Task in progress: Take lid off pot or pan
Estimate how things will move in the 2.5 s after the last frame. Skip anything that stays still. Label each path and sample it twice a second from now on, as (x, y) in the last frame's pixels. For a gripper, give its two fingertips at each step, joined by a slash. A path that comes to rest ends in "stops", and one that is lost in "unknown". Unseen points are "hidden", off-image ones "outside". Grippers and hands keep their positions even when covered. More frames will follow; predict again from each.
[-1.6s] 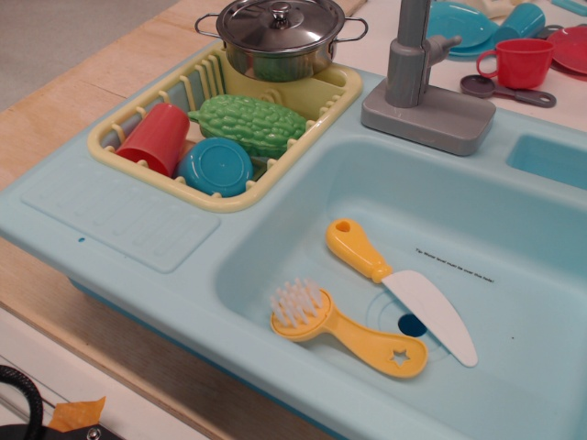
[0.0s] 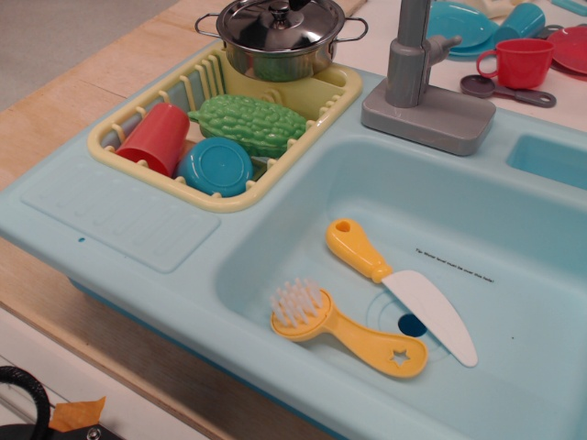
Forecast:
steel pot lid: (280, 21) (280, 21) (280, 21) (274, 23) (266, 26) (259, 28)
black robot gripper: (234, 0)/(295, 10) (241, 7)/(299, 19) (252, 19)/(294, 27) (255, 25)/(283, 29) (248, 29)/(274, 32) (242, 32)/(266, 35)

